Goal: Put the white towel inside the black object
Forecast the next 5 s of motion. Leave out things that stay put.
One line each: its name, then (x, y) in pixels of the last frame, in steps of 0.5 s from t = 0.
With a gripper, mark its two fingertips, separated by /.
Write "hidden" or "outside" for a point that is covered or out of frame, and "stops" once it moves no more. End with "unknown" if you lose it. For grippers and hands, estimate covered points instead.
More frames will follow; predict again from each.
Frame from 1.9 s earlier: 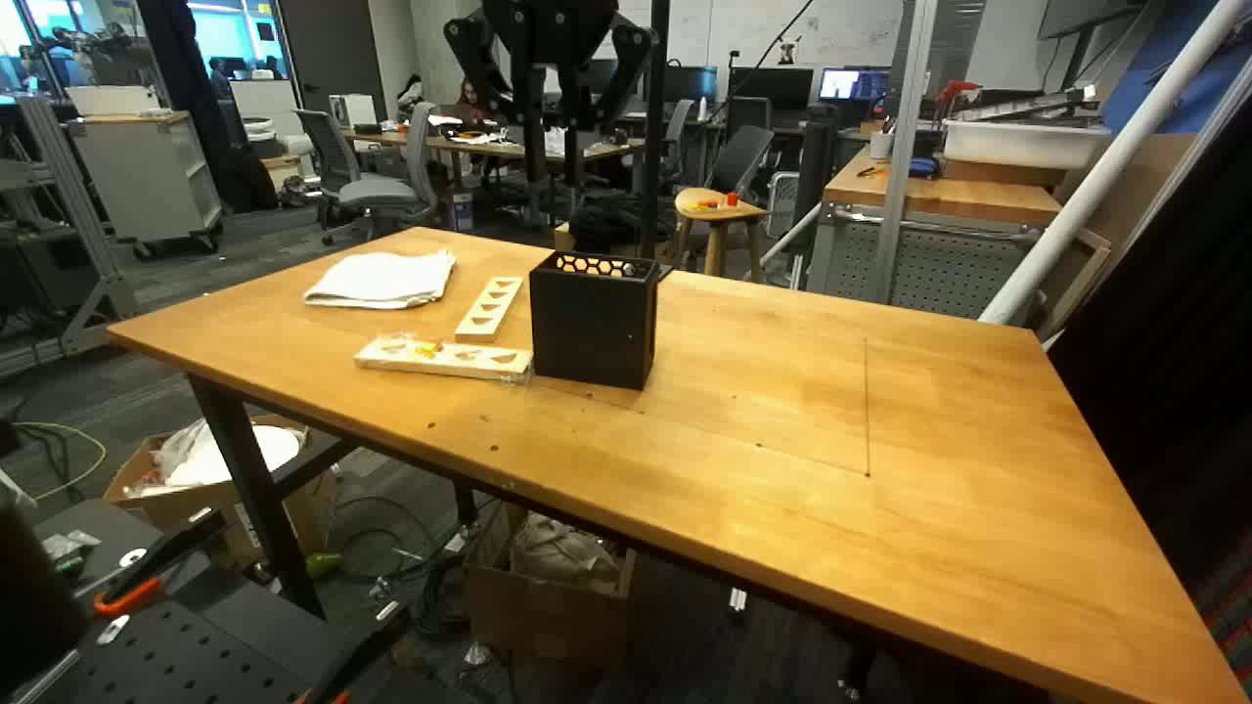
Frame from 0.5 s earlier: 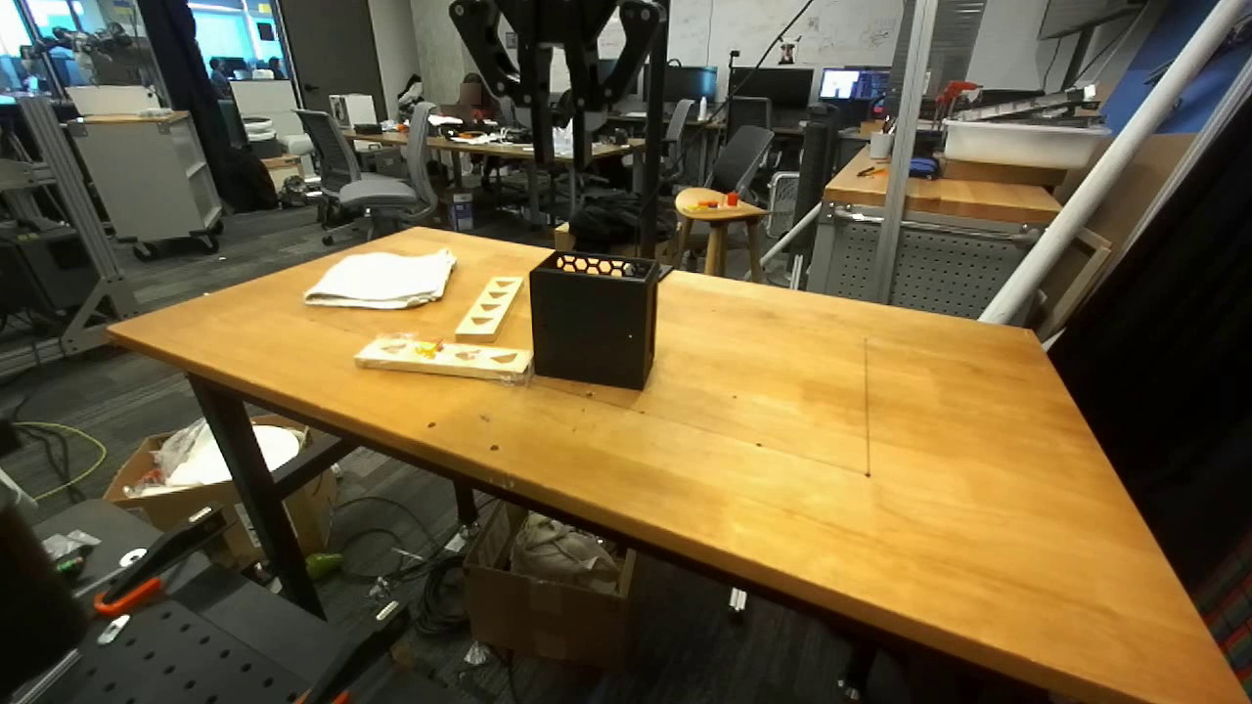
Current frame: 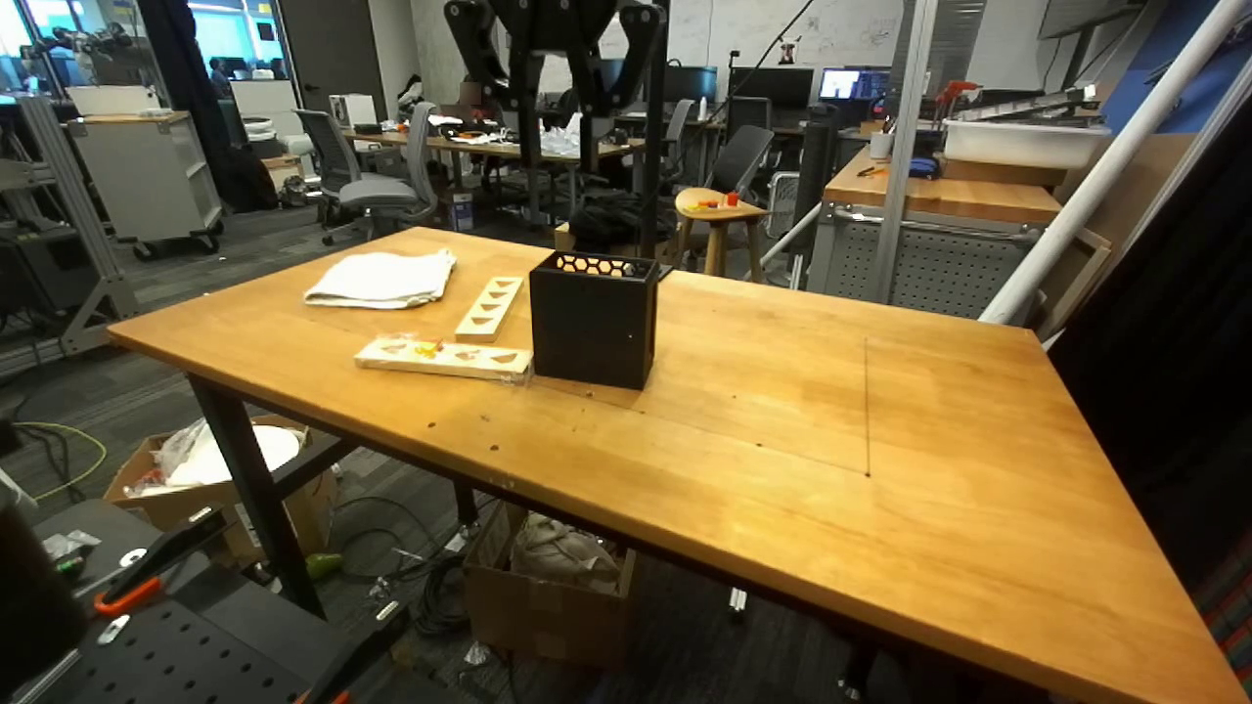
gripper: (591, 171)/(539, 168) (590, 160)/(484, 158) (534, 136)/(443, 145) (501, 143)/(423, 154) (490, 140)/(420, 151) (485, 130)/(423, 140) (470, 136)/(411, 144) (436, 166)/(380, 173) (428, 209)/(374, 212) (420, 243)/(368, 242) (411, 278)/(362, 274)

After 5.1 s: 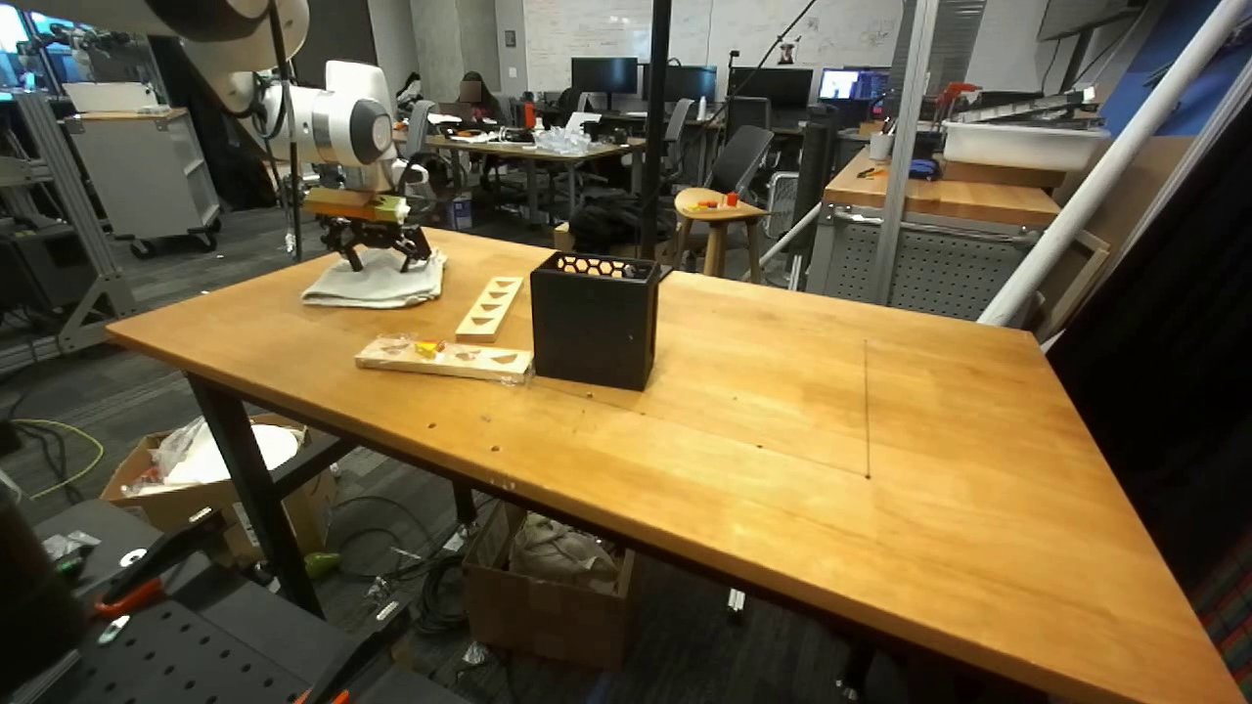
white towel: (376, 280) (372, 276) (375, 269) (418, 237) (461, 204) (510, 175) (587, 160) (624, 164) (620, 190) (611, 212) (604, 227)
gripper: (408, 281)/(360, 277) (385, 284)/(364, 282) (377, 265)/(375, 265) (391, 229)/(391, 229) (447, 190)/(447, 190) (519, 154)/(518, 154) (590, 139)/(590, 139) (629, 140)/(628, 140) (624, 163)/(624, 163) (612, 194)/(612, 194) (604, 220)/(604, 219)

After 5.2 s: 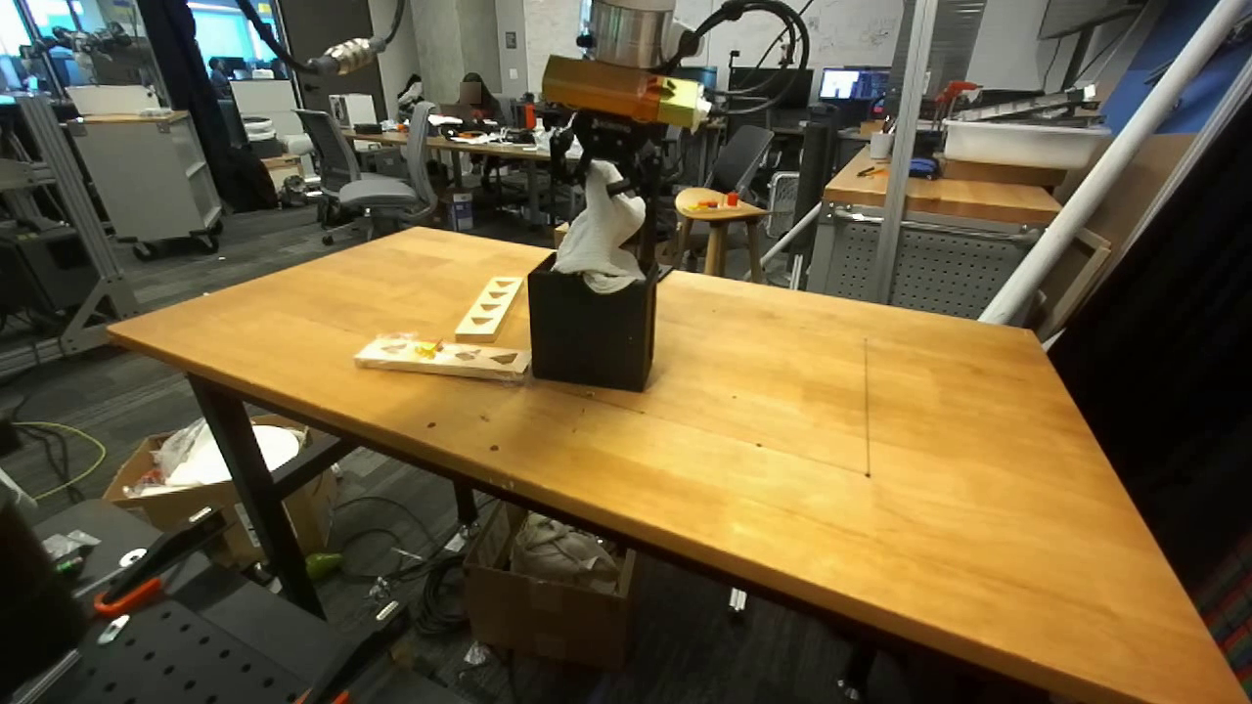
white towel: (601, 233) (585, 239) (580, 245) (577, 251) (578, 261) (579, 270) (581, 272) (583, 272) (584, 268) stops
gripper: (600, 219)/(600, 219) (577, 227)/(577, 227) (567, 236)/(567, 236) (569, 247)/(568, 247) (567, 267)/(567, 267) (570, 288)/(569, 288) (567, 300)/(567, 300) (567, 301)/(566, 301) (592, 299)/(557, 288) (628, 278)/(555, 260) (638, 264)/(568, 250)

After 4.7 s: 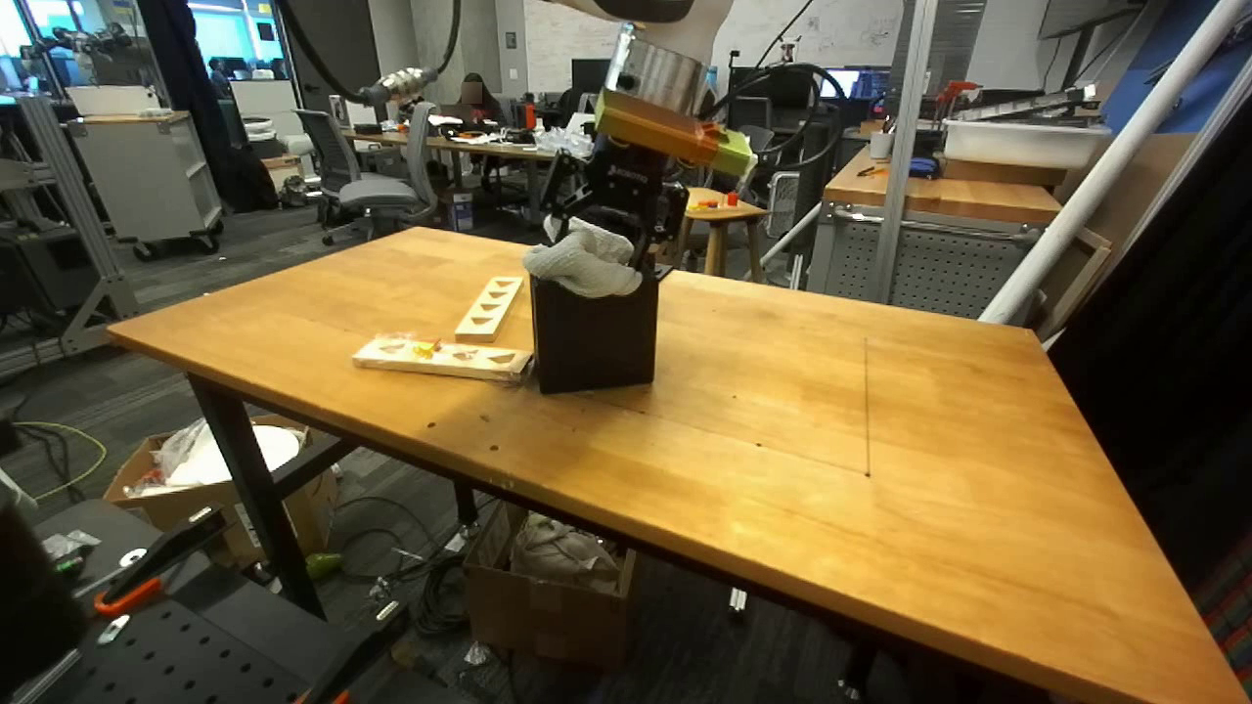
white towel: (585, 262) (585, 258) (585, 258) (585, 258) (585, 258) (585, 260) (585, 262) (585, 265) (575, 270) (557, 276) (548, 280)
black perforated box: (595, 325) (595, 325) (595, 325) (595, 325) (595, 325) (595, 325) (595, 325) (595, 325) (583, 324) (563, 323) (554, 323)
plastic-wrapped wooden block: (442, 358) (442, 358) (442, 358) (442, 358) (442, 358) (442, 358) (442, 358) (442, 358) (433, 357) (416, 356) (409, 356)
gripper: (634, 272)/(561, 256) (646, 242)/(578, 232) (654, 185)/(605, 182) (608, 198)/(605, 198) (594, 218)/(593, 218) (578, 237)/(577, 237) (567, 257)/(566, 257) (567, 262)/(567, 262) (562, 275)/(561, 275) (534, 293)/(534, 293) (526, 297)/(526, 297)

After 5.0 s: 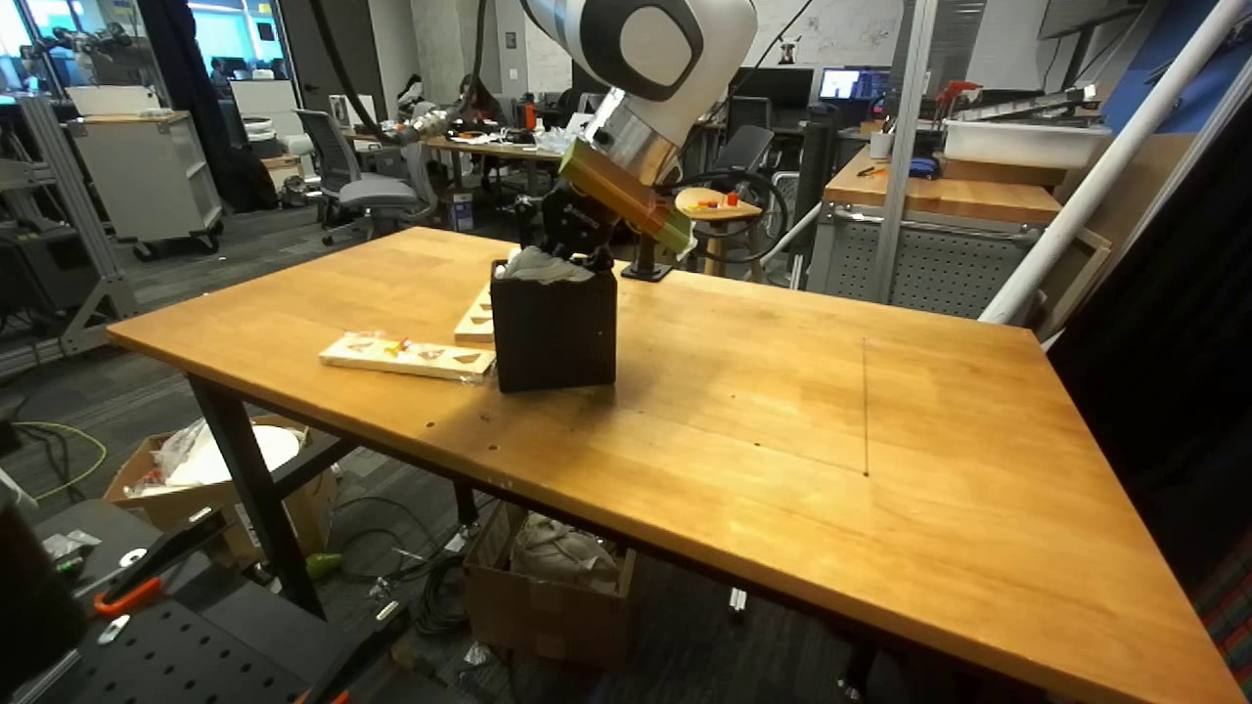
white towel: (548, 280) (567, 277) (620, 239) (609, 240) (610, 242) (607, 245) (593, 253) (578, 262) (582, 266) (596, 269) (592, 269)
black perforated box: (554, 323) (573, 320) (628, 287) (618, 291) (622, 292) (615, 295) (587, 302) (559, 309) (564, 308) (584, 307) (592, 312)
gripper: (526, 297)/(526, 297) (550, 294)/(549, 294) (600, 252)/(600, 252) (588, 254)/(587, 253) (593, 258)/(592, 258) (598, 255)/(597, 254) (610, 250)/(596, 249) (635, 242)/(575, 238) (631, 240)/(579, 236) (616, 237)/(591, 235) (604, 215)/(601, 215)

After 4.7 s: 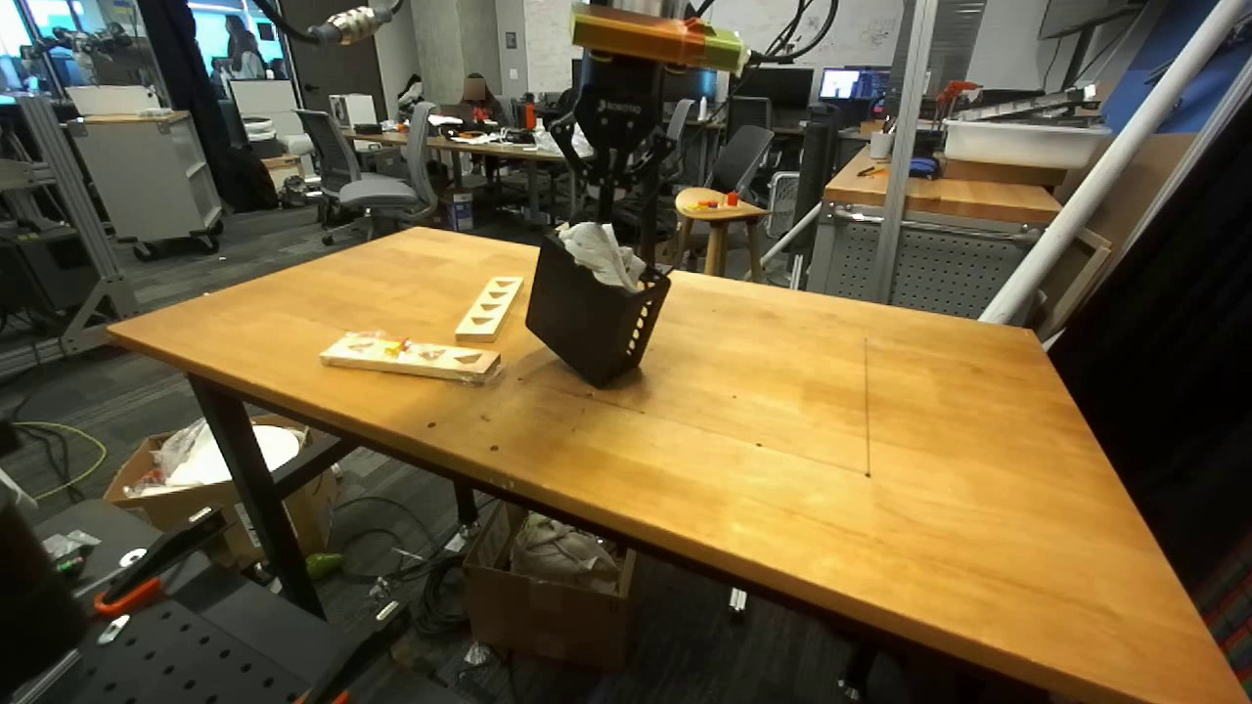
white towel: (599, 270) (586, 268) (585, 268) (585, 268) (585, 268) (587, 270) (596, 278) (607, 289) (608, 303) hidden hidden
gripper: (606, 224)/(603, 224) (601, 212)/(596, 212) (577, 206)/(575, 206) (542, 208)/(541, 207) (544, 220)/(543, 220) (556, 233)/(554, 232) (589, 248)/(586, 248) (607, 260)/(604, 259) (611, 288)/(608, 287) (602, 302)/(599, 301) (610, 280)/(608, 279)

